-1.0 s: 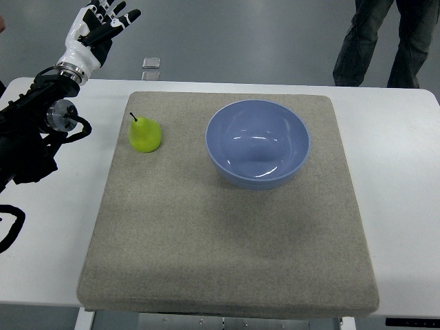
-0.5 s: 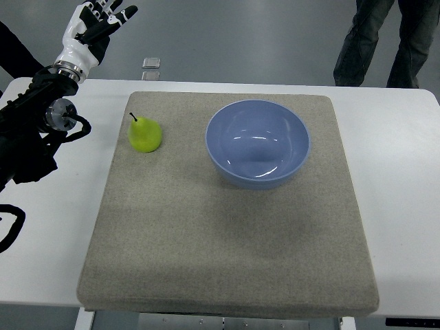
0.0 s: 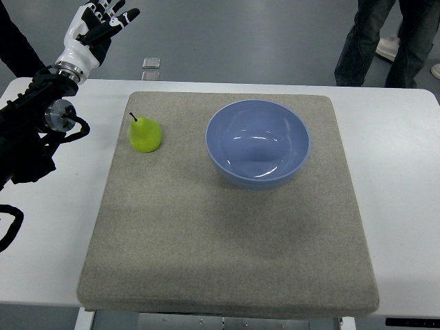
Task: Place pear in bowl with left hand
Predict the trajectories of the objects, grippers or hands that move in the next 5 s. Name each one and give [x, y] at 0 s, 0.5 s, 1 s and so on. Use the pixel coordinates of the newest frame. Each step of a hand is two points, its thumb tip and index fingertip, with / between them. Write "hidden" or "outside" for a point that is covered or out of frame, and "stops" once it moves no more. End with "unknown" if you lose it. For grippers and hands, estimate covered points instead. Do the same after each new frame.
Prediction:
green pear: [145, 135] [145, 135] [145, 135] [145, 135] [145, 135] [145, 135] [145, 135] [143, 137] [141, 140] [151, 127] [167, 105]
white and black robot hand: [139, 10]/[124, 1] [153, 30]/[137, 21] [155, 51]/[149, 24] [146, 96]/[172, 47] [126, 124]/[168, 86] [124, 139]/[168, 105] [124, 150]/[166, 118] [128, 155]/[164, 129] [132, 157]/[161, 135] [143, 145]/[172, 121] [159, 125]/[189, 98]

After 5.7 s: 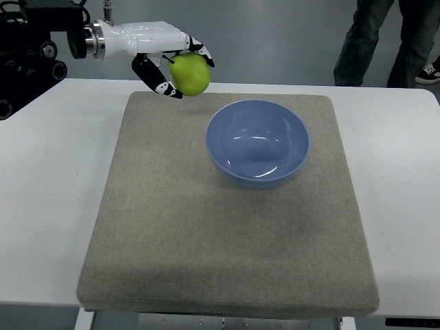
green pear: [190, 74] [235, 105] [245, 123] [247, 130] [248, 142] [253, 151] [258, 149] stops
white and black robot hand: [181, 97]/[214, 66] [224, 126]/[260, 98] [235, 144]/[269, 117] [237, 151]/[271, 123] [235, 152]/[273, 121] [235, 153]/[279, 118] [228, 135]/[267, 93] [199, 97]/[221, 46] [176, 71]/[178, 23] [158, 52]/[143, 25] [150, 46]/[133, 38]

